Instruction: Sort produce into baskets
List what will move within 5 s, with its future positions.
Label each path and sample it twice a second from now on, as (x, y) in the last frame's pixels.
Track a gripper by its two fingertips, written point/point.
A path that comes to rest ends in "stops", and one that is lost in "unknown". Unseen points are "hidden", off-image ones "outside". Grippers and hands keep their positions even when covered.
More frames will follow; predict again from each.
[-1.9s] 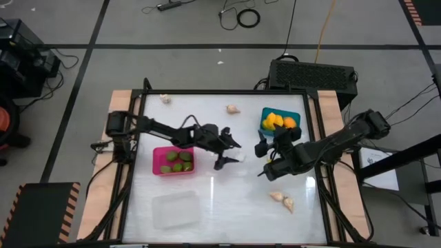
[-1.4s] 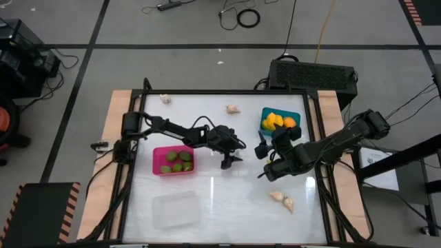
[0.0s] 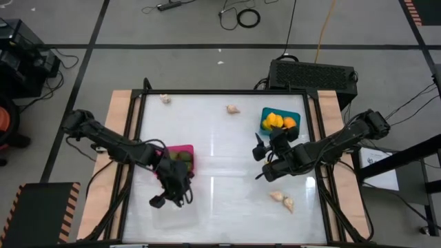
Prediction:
beige garlic bulb: (165, 99) (165, 99) (165, 99) hidden (165, 99) (165, 99) hidden hidden hidden hidden (172, 205)
robot's left gripper: (183, 205)/(182, 206) (184, 207)/(182, 210) (187, 191)/(183, 198) (184, 116)/(186, 122) (157, 95)/(162, 96) (161, 95)/(168, 96) (160, 98)/(170, 100) (164, 98)/(171, 100) (165, 101)/(171, 103) (183, 132)/(184, 137) (178, 194)/(175, 201)
robot's right gripper: (256, 133)/(270, 126) (250, 137)/(263, 128) (250, 137)/(263, 128) (250, 137)/(263, 128) (249, 135)/(262, 126) (248, 133)/(261, 124) (248, 133)/(261, 124) (248, 133)/(261, 124) (247, 133)/(260, 124) (240, 137)/(252, 127) (237, 140)/(249, 129)

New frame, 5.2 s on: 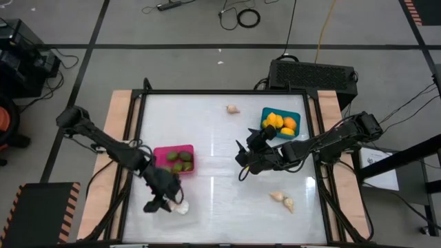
beige garlic bulb: (172, 205) (174, 207) (170, 210) (165, 219) stops
beige garlic bulb: (277, 196) (277, 196) (277, 196) (277, 196) (277, 196) (277, 196) hidden hidden (222, 188) (206, 192) (189, 199)
robot's left gripper: (176, 204)/(171, 211) (175, 206)/(172, 213) (178, 201)/(173, 212) (182, 198)/(175, 211) (191, 163)/(184, 175) (186, 142)/(183, 157) (189, 139)/(186, 155) (191, 134)/(188, 150) (191, 135)/(188, 150) stops
robot's right gripper: (237, 140)/(248, 129) (236, 142)/(247, 131) (236, 142)/(247, 131) (236, 147)/(247, 137) (252, 146)/(265, 141) (263, 189)/(275, 181) (272, 202)/(282, 192) (275, 202)/(282, 195) (241, 198)/(244, 193) (204, 198)/(203, 190) (184, 207)/(181, 200)

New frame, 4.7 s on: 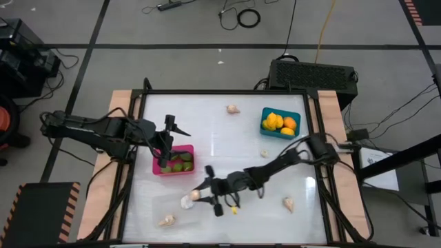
beige garlic bulb: (195, 195) (185, 202) (180, 210) stops
robot's left gripper: (191, 136)/(188, 151) (193, 139)/(190, 154) (192, 140)/(189, 154) (193, 132)/(191, 147) (193, 124)/(192, 139) (191, 125)/(190, 139) (192, 127)/(190, 141) (192, 127)/(190, 141) (191, 128)/(189, 142) stops
robot's right gripper: (193, 200)/(192, 192) (182, 209)/(179, 200) (188, 209)/(186, 198) (219, 198)/(220, 186) (231, 145)/(232, 136) (231, 117)/(234, 109) (228, 112)/(232, 105) (230, 113)/(233, 107) (224, 121)/(225, 117) (203, 173)/(202, 168) (188, 212)/(183, 207)

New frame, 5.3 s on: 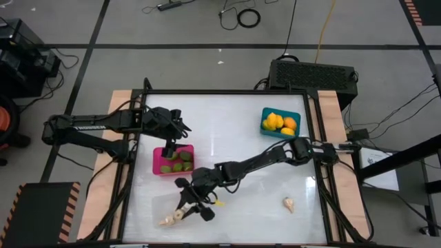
beige garlic bulb: (178, 214) (175, 207) (174, 202) stops
robot's right gripper: (180, 218)/(176, 212) (180, 211)/(177, 200) (208, 208)/(210, 198) (239, 215)/(244, 206) (261, 205)/(267, 196) (280, 199)/(290, 194) (282, 203)/(291, 199) (283, 208)/(292, 205) (288, 210)/(297, 207) (288, 216)/(298, 213) (285, 218)/(294, 214)

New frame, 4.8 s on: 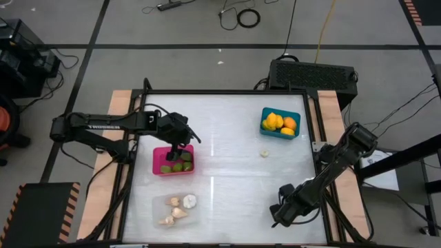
beige garlic bulb: hidden hidden hidden (194, 203) (191, 208) (187, 212) stops
robot's right gripper: (287, 215)/(296, 212) (286, 219)/(293, 216) (238, 213)/(241, 210) (192, 207)/(191, 202) (182, 211)/(181, 203) (197, 204)/(197, 194) (253, 162)/(259, 155) (264, 154)/(271, 149) (264, 153)/(271, 148) (266, 151)/(269, 150) (262, 151)/(263, 151)

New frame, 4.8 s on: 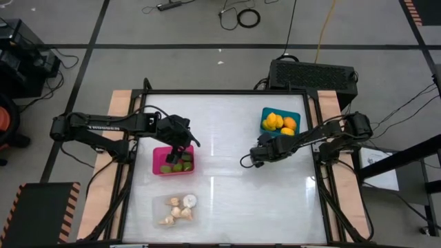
small white garlic bulb: hidden hidden hidden hidden hidden (195, 192) (189, 200) (184, 207) stops
robot's left gripper: (195, 141)/(191, 154) (196, 140)/(192, 154) (196, 140)/(192, 154) (195, 141)/(192, 154) (195, 141)/(191, 154) (194, 141)/(191, 154) (194, 141)/(191, 154) (195, 141)/(191, 154) (206, 136)/(203, 150) (201, 131)/(200, 146) (181, 121)/(182, 135)
robot's right gripper: (267, 151)/(268, 151) (258, 150)/(263, 147) (253, 144)/(264, 140) (251, 145)/(261, 142) (245, 150)/(248, 149) (201, 185)/(201, 180) (179, 210)/(178, 204) (184, 208)/(183, 197) (213, 168)/(213, 158) (235, 141)/(236, 135) (254, 134)/(254, 132)

